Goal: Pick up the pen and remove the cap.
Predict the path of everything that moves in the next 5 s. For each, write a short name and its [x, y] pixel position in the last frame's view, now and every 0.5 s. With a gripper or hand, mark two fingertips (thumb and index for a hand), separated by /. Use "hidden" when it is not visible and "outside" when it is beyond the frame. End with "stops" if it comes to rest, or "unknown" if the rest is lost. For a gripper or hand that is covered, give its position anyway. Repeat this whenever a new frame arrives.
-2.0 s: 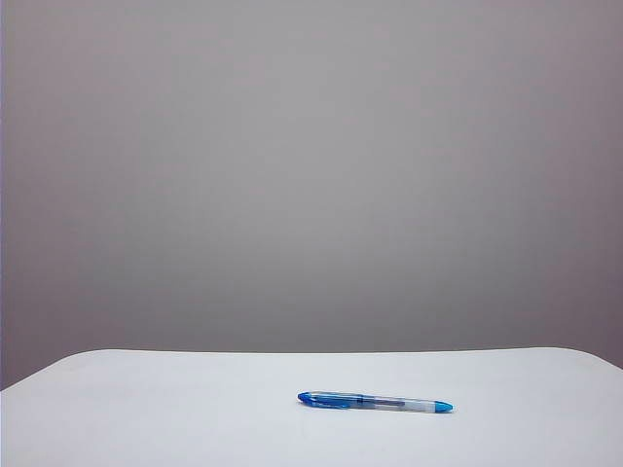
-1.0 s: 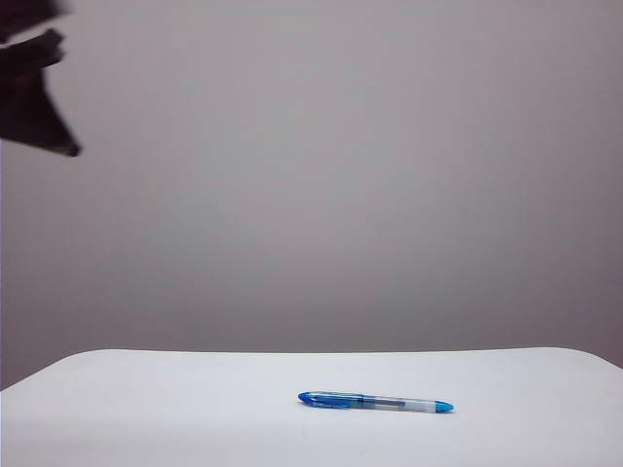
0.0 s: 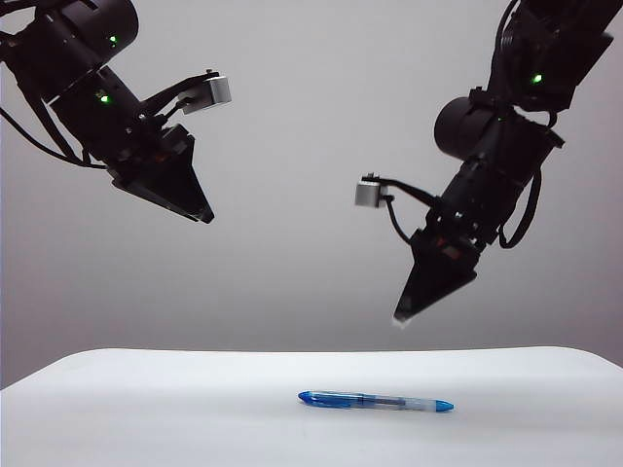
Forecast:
blue and clear pen: [376, 402] [376, 401] [370, 373] [365, 346] [332, 177] [321, 91] [311, 8] [285, 2] [279, 1] [266, 4] [253, 25]
translucent blue pen cap: [330, 400] [330, 399] [327, 368] [324, 338] [298, 163] hidden hidden hidden hidden hidden hidden
robot's left gripper: [200, 219]/[210, 220] [200, 218]/[211, 220] [200, 218]/[212, 220] [200, 221]/[212, 223] [212, 161]/[249, 139] outside outside outside outside outside outside
robot's right gripper: [380, 314]/[385, 303] [381, 387]/[386, 370] [372, 400]/[378, 384] [375, 406]/[377, 405] [334, 165]/[336, 166] [325, 8]/[326, 11] outside outside outside outside [251, 13]/[252, 17]

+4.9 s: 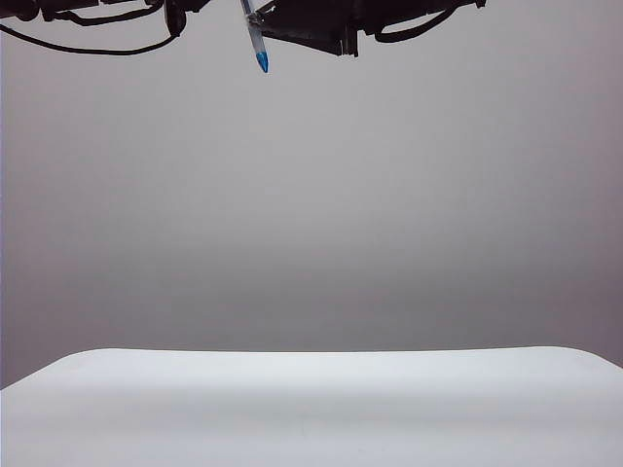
blue and clear pen: [248, 9] [263, 63] hidden hidden hidden hidden hidden hidden hidden hidden hidden
translucent blue pen cap: hidden hidden hidden [153, 76] [175, 256] [193, 364] [181, 385] [172, 397] stops
robot's left gripper: outside outside outside [174, 86]/[177, 84] [170, 293]/[189, 289] [185, 359]/[247, 353] [160, 292]/[220, 290] [39, 308]/[109, 316] outside/[19, 198] outside outside
robot's right gripper: [251, 10]/[252, 14] [255, 29]/[256, 32] [294, 127]/[295, 128] [324, 166]/[326, 166] [328, 176]/[330, 177] [357, 255]/[358, 255] [389, 297]/[391, 297] [415, 304]/[415, 304] [484, 64]/[485, 64] [557, 69]/[557, 69] [591, 117]/[591, 117]

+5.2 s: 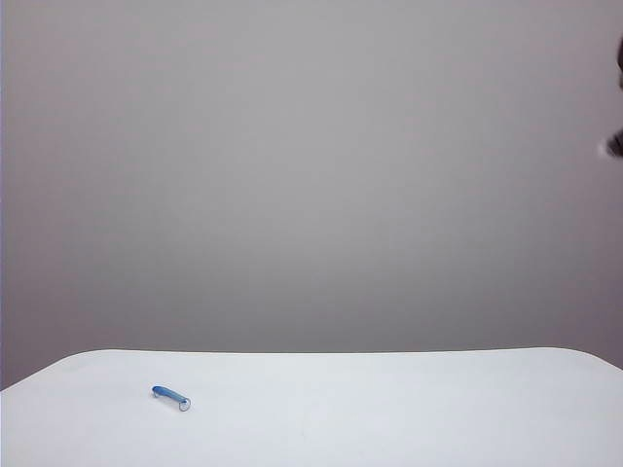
translucent blue pen cap: [172, 397] [172, 397] [172, 397] [172, 397] [172, 397] [172, 397] [172, 397] [172, 397] [172, 397] [173, 359] hidden
human hand: outside outside outside outside outside outside outside outside [51, 123]/[130, 117] [164, 358]/[185, 365] outside
robot's right gripper: [607, 144]/[608, 144] outside outside outside stops

